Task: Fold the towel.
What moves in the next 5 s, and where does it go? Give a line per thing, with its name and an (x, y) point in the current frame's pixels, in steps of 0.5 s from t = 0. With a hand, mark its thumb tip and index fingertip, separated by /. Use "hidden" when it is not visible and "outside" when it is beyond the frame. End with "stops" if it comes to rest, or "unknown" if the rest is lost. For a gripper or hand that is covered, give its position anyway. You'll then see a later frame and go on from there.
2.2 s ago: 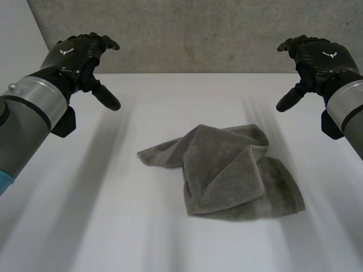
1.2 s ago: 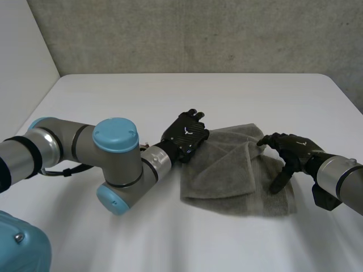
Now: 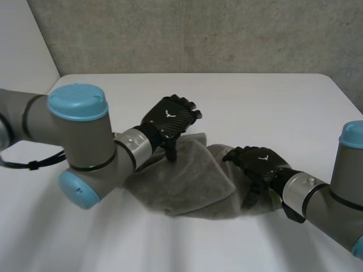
gray towel: (193, 177) (189, 177) (191, 178) (188, 174) (175, 117) (164, 113) (166, 161) (163, 167) (161, 170) (162, 167) (164, 165)
left robot hand: (171, 159)/(200, 116) (185, 168)/(204, 148) (176, 162)/(193, 142) (154, 158)/(170, 136) (118, 82)/(129, 63) (102, 115)/(111, 97) (116, 189)/(127, 168) (120, 203)/(131, 183) (122, 209)/(133, 190) (118, 205)/(129, 185) (115, 203)/(126, 182)
right robot hand: (245, 208)/(224, 159) (240, 195)/(226, 171) (229, 187)/(212, 164) (224, 171)/(203, 149) (224, 77)/(213, 59) (228, 128)/(214, 111) (224, 194)/(202, 173) (230, 185)/(200, 157) (220, 191)/(189, 167) (207, 203)/(189, 192) (224, 194)/(213, 182)

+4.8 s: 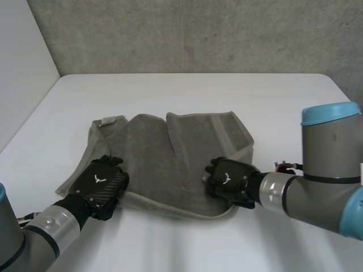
gray towel: (162, 165) (168, 165) (169, 166) (170, 165) (172, 161) (174, 160) (172, 160) (172, 160) (172, 135) (172, 109) (174, 138)
left robot hand: (115, 203)/(126, 182) (115, 203)/(126, 182) (113, 202)/(124, 182) (108, 201)/(120, 177) (95, 197)/(108, 169) (80, 187)/(90, 164) (84, 200)/(99, 171) (100, 200)/(110, 181) (90, 168)/(100, 146) (81, 135)/(90, 112) (87, 163)/(98, 142)
right robot hand: (219, 195)/(209, 185) (231, 193)/(220, 179) (237, 204)/(222, 190) (249, 198)/(234, 185) (265, 177)/(252, 163) (270, 171)/(257, 157) (270, 171)/(257, 157) (271, 171)/(258, 157) (271, 140)/(259, 125) (272, 109)/(260, 92) (267, 155)/(256, 140)

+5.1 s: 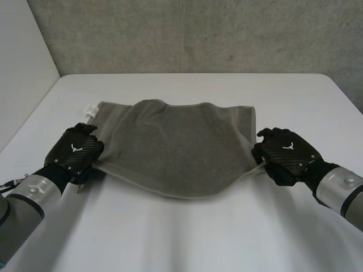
gray towel: (175, 146) (173, 144) (172, 141) (177, 136) (173, 147) (173, 152) (174, 155) (173, 156) (173, 156) (247, 165) (213, 168)
left robot hand: (88, 172)/(101, 151) (80, 172)/(92, 148) (69, 175)/(82, 146) (56, 148)/(67, 121) (55, 139)/(65, 114) (81, 131)/(91, 109) (79, 144)/(93, 108) (63, 156)/(76, 108) (83, 167)/(93, 120) (83, 171)/(93, 121) (85, 172)/(95, 122)
right robot hand: (266, 168)/(255, 154) (275, 173)/(262, 158) (291, 150)/(280, 134) (307, 131)/(295, 116) (303, 120)/(290, 106) (275, 124)/(264, 111) (273, 134)/(257, 110) (286, 171)/(260, 128) (280, 173)/(268, 155) outside (184, 139)/(170, 120)

